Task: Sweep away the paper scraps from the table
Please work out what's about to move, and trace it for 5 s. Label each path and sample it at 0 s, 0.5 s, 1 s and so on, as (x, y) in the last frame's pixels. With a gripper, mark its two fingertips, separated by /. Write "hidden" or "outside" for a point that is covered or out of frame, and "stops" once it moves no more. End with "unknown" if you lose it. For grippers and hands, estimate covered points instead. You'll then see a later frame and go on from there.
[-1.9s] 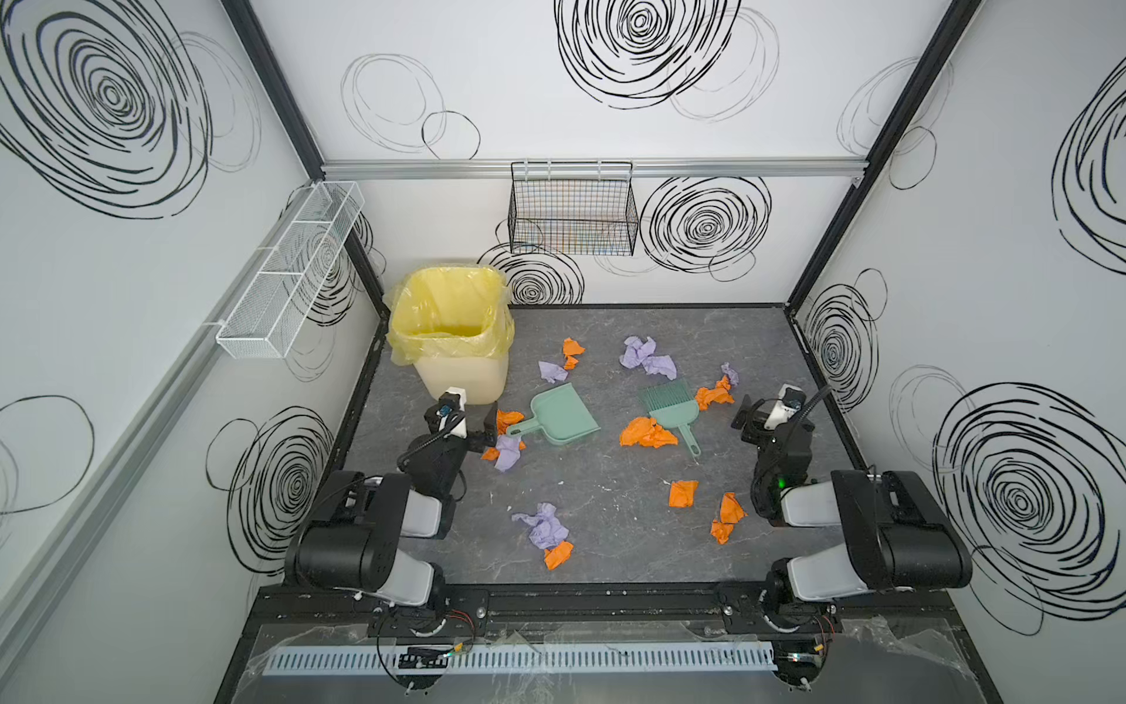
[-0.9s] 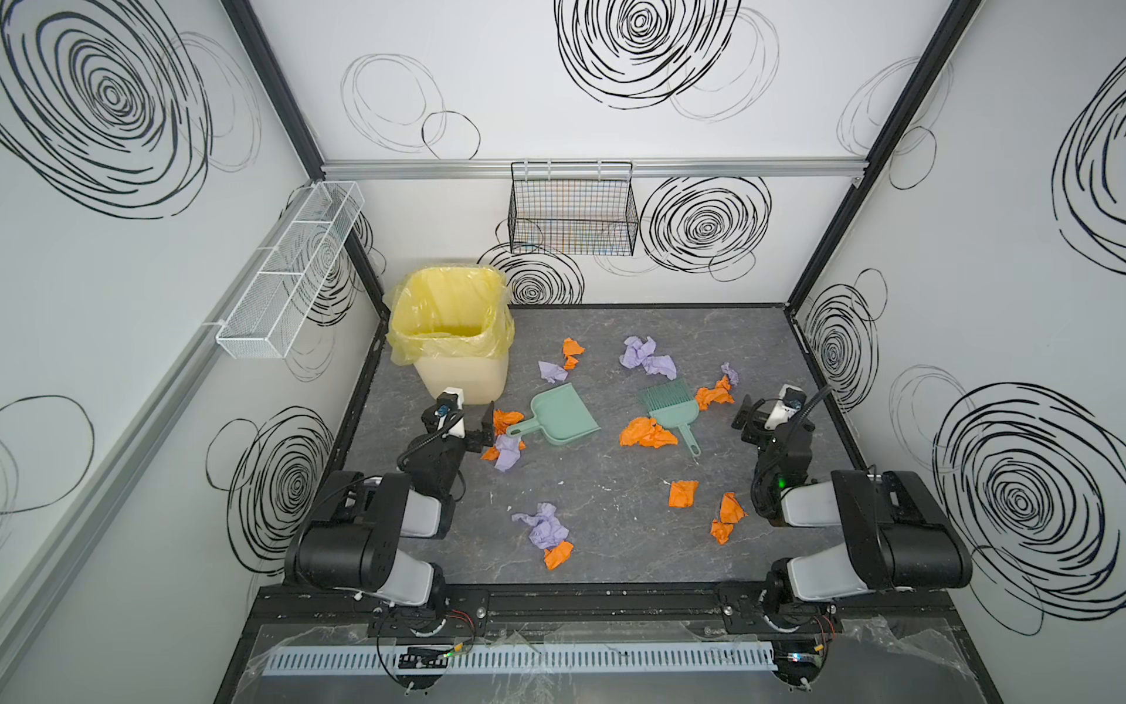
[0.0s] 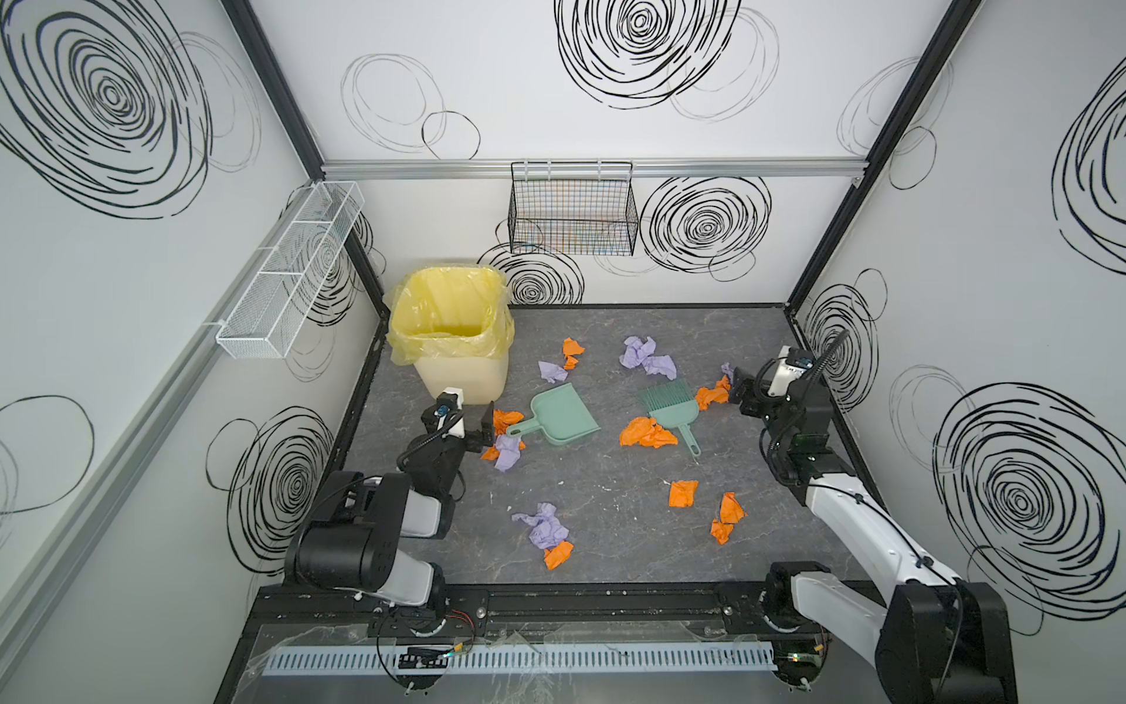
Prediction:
green hand brush: (672, 408) (672, 408) (672, 408) (672, 408) (678, 407) (677, 385) (670, 370) (650, 363) (633, 355) (627, 353) (621, 351)
robot's left gripper: (450, 396)/(490, 403) (450, 396)/(490, 403) (450, 396)/(490, 403) (450, 396)/(490, 403) (452, 396)/(492, 404) (449, 395)/(490, 404) (456, 332)/(498, 355) (526, 362)/(539, 372) (586, 376)/(593, 384) (614, 376)/(623, 384) (618, 379)/(622, 382)
robot's right gripper: (735, 369)/(775, 378) (693, 424)/(726, 425) (680, 448)/(708, 446) (683, 446)/(705, 444) (688, 444)/(698, 443) (688, 424)/(697, 423) (686, 413)/(694, 411) (666, 412)/(674, 409) (645, 409)/(654, 406) (634, 411)/(642, 408) (625, 411)/(634, 408)

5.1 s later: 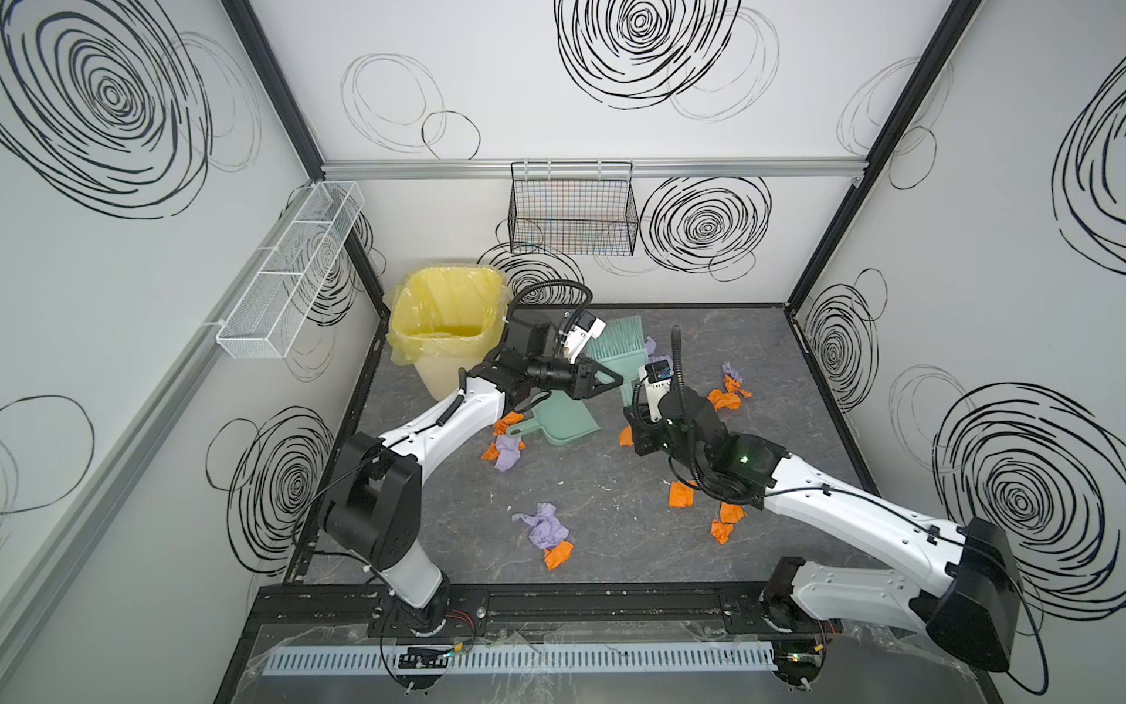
green hand brush: (619, 350) (617, 349) (591, 335) (581, 331) (576, 332) (574, 331) (574, 332) (612, 336) (672, 348) (662, 371) (656, 387)
robot's left gripper: (618, 379)/(622, 382) (614, 378)/(616, 379) (597, 370)/(598, 370) (592, 367)/(593, 368) (585, 365)/(585, 366) (585, 366)/(586, 366) (581, 364)/(582, 365) (571, 390)/(582, 399) (524, 402)/(537, 428) (517, 416)/(527, 441) (523, 414)/(530, 436)
robot's right gripper: (625, 411)/(633, 408) (623, 420)/(641, 415) (634, 429)/(643, 425) (629, 402)/(630, 396) (608, 378)/(609, 374) (596, 377)/(598, 374) (592, 372)/(592, 372) (635, 372)/(635, 372) (692, 392)/(693, 392) (684, 414)/(685, 414) (676, 419)/(678, 420)

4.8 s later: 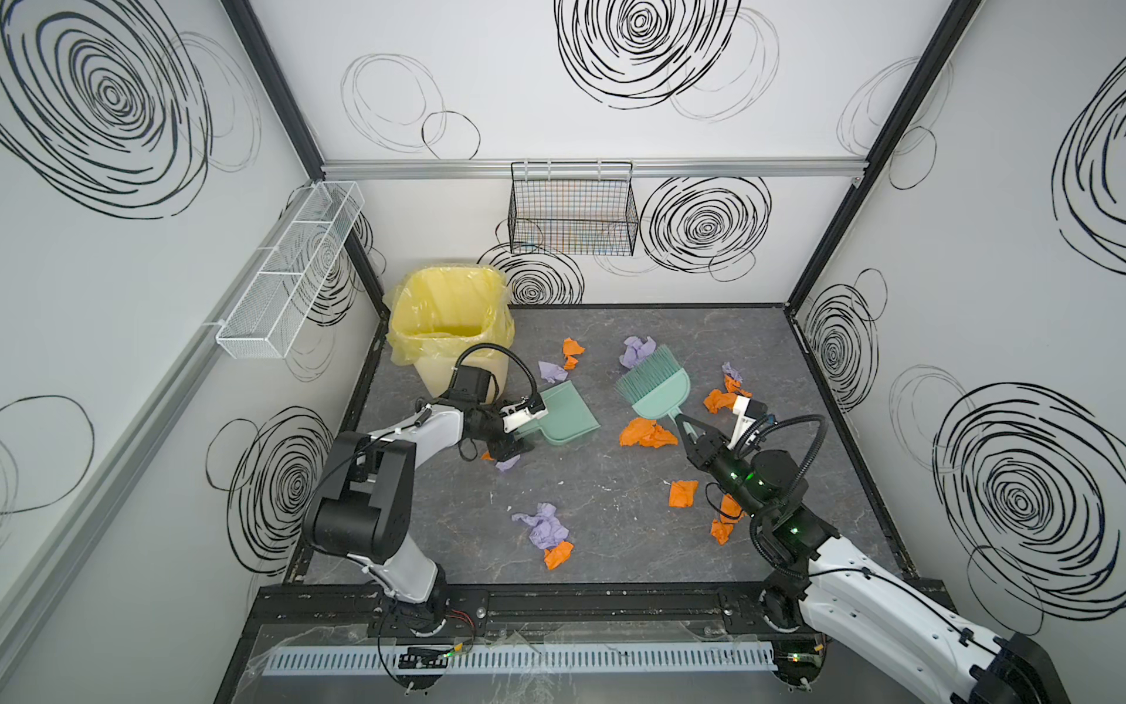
green hand brush: (656, 385) (655, 389) (655, 391) (655, 394) (649, 400) (644, 405) stops
green dustpan: (560, 415) (560, 415) (558, 414) (538, 412) (540, 440) (542, 463) stops
robot's left gripper: (521, 421)/(530, 446) (524, 408)/(531, 430) (527, 414)/(531, 425) (507, 412)/(511, 421) (511, 459)/(514, 470) (514, 451)/(522, 473) (497, 445)/(506, 469) (498, 456)/(503, 480) (500, 457)/(505, 478) stops
robot's right gripper: (677, 418)/(678, 418) (676, 421)/(677, 421) (675, 422)/(676, 423) (674, 426)/(676, 427) (671, 430)/(673, 431) (666, 433)/(668, 434) stops

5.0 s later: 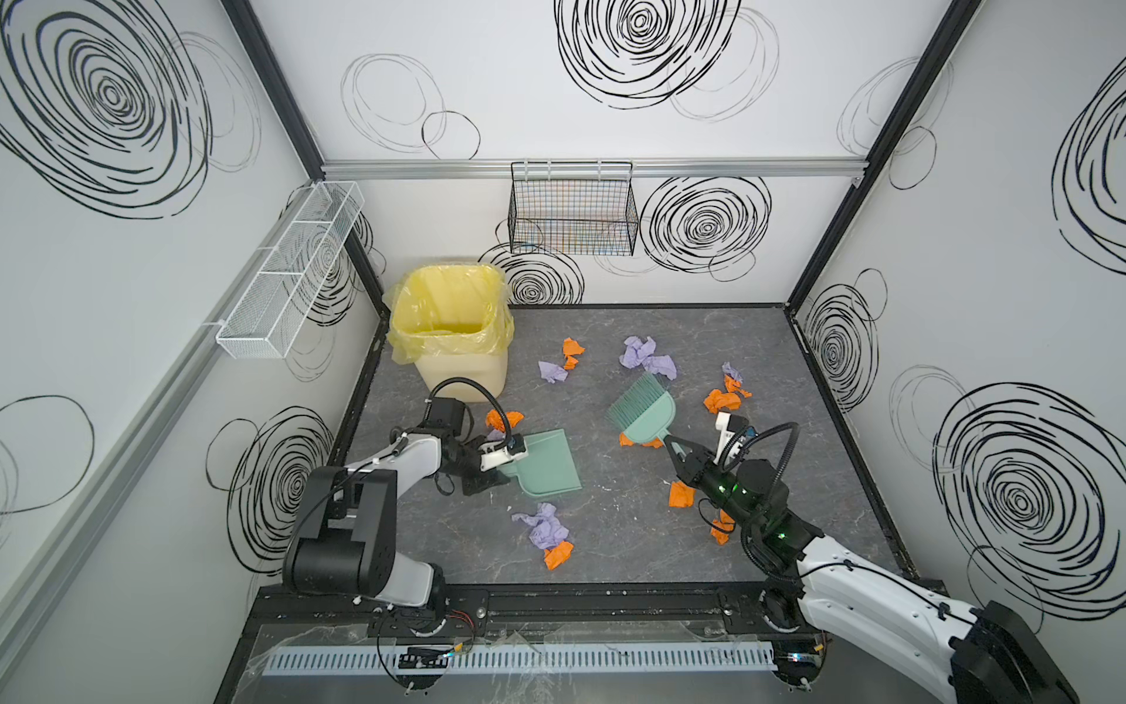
green hand brush: (644, 410) (643, 411) (641, 412) (640, 409) (590, 418) (520, 431) (539, 435) (557, 439) (564, 444) (551, 482) (546, 506)
green dustpan: (542, 463) (542, 463) (542, 463) (537, 445) (519, 433) (496, 428) (491, 430) stops
orange paper scrap: (501, 422) (501, 422) (501, 422) (501, 422) hidden hidden hidden (564, 409) (599, 416) (628, 421) (646, 422)
robot's left gripper: (505, 463)/(508, 479) (504, 459)/(508, 480) (505, 463)/(508, 475) (506, 454)/(508, 465) (463, 434)/(469, 446) (453, 445)/(460, 457) (447, 447)/(453, 458) stops
robot's right gripper: (665, 439)/(667, 440) (665, 440)/(666, 441) (664, 440)/(665, 441) (665, 442)/(666, 443) (606, 419)/(608, 420) (518, 429)/(520, 430) (525, 428)/(526, 430) (589, 438)/(591, 439) (622, 428)/(624, 429) (570, 495)/(572, 495) (569, 504)/(571, 504)

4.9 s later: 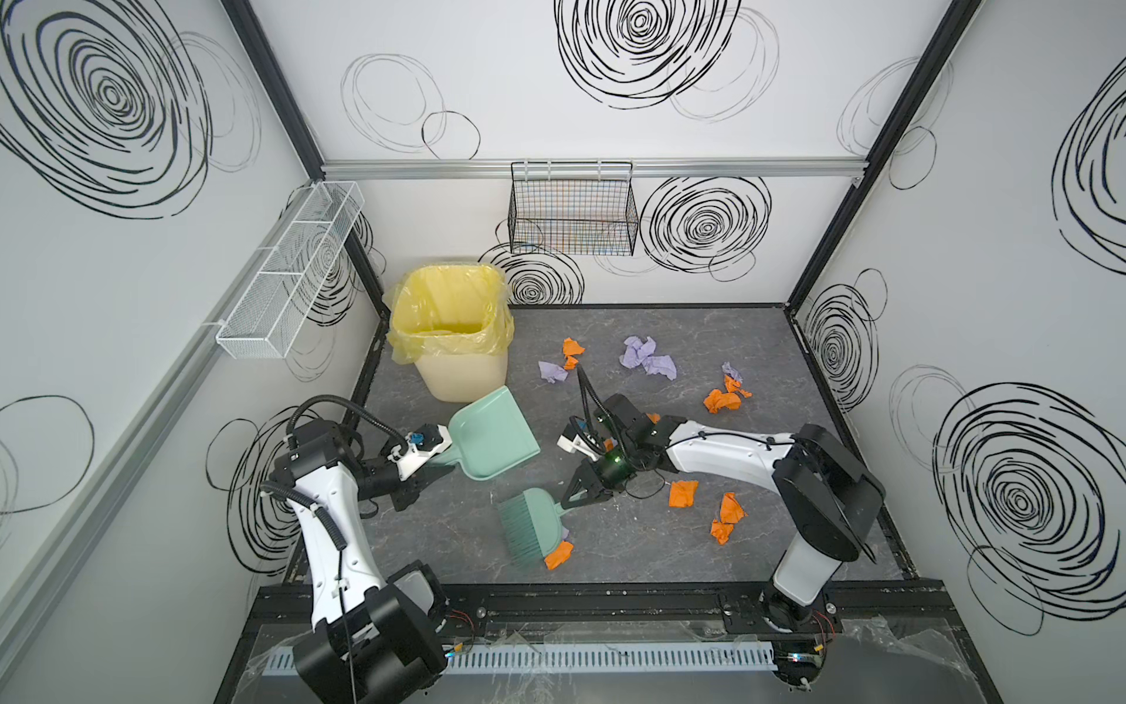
green hand brush: (535, 523) (577, 460) (592, 454) (584, 497) (581, 522) (603, 476) (625, 429) (726, 435) (762, 478) (732, 493) (705, 466)
orange paper scrap: (647, 422) (643, 422) hidden hidden hidden hidden (619, 396) stops
purple paper scrap: hidden (628, 444) hidden hidden hidden hidden (633, 414) stops
purple paper scrap: (547, 524) (575, 516) (588, 512) (588, 512) (592, 504) (615, 464) (639, 424) stops
orange paper scrap: (558, 554) (566, 554) hidden hidden hidden hidden hidden (632, 449) stops
orange paper scrap: (730, 509) (730, 509) (730, 509) (730, 509) (730, 509) (730, 509) (730, 509) (730, 509) (734, 511) (712, 522) (679, 519)
orange paper scrap: (721, 532) (721, 532) (721, 532) (721, 532) (721, 532) (721, 532) (721, 532) (721, 532) (721, 532) (710, 546) (704, 553)
robot's right gripper: (564, 506)/(565, 505) (594, 451)/(597, 451) (606, 425)/(609, 424) (593, 516)/(595, 515) (601, 498)/(603, 497) (627, 445)/(630, 443) (649, 429)/(651, 428) (749, 427)/(753, 427) (770, 482)/(774, 483) (748, 500)/(753, 501) (708, 472)/(712, 473)

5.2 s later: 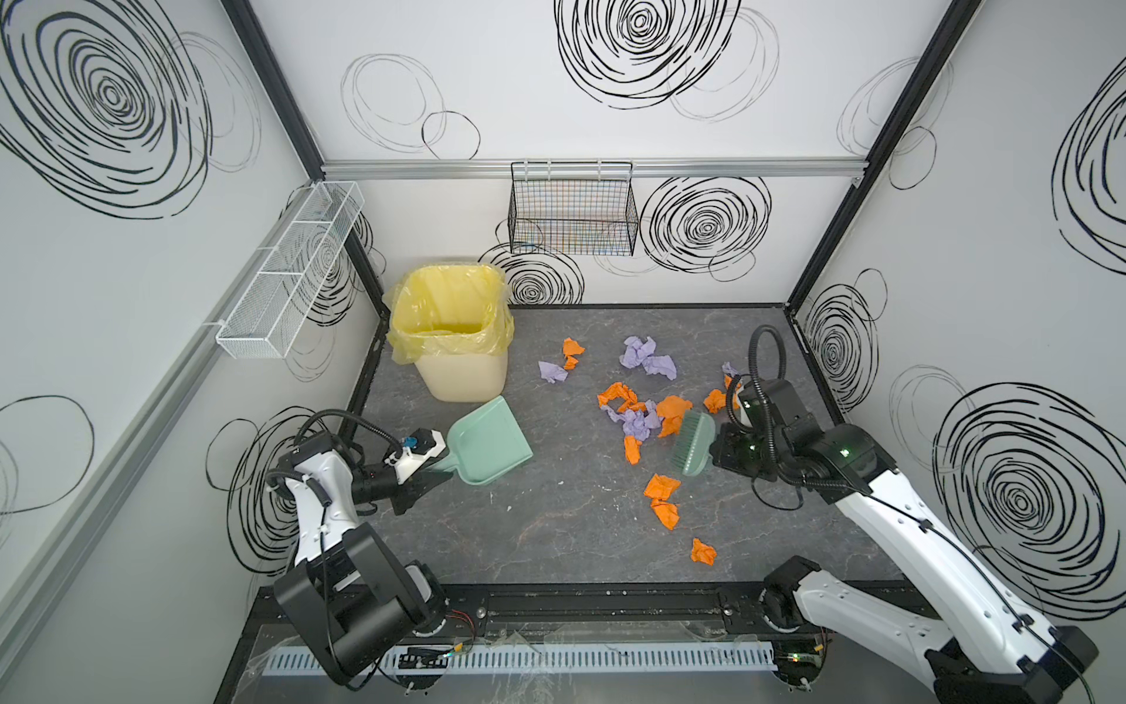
green hand brush: (698, 445) (704, 491) (707, 514) (704, 537) (707, 540) (712, 529) (709, 532) (705, 542) (706, 544) (706, 537) (715, 495)
robot's right gripper: (712, 450)/(715, 451) (726, 498)/(729, 499) (726, 520)/(730, 521) (728, 545)/(731, 547) (733, 553)/(736, 556) (735, 538)/(738, 540) (738, 527)/(740, 530) (731, 554)/(735, 556) (732, 554)/(735, 557) (730, 545)/(733, 549) (739, 504)/(741, 507)

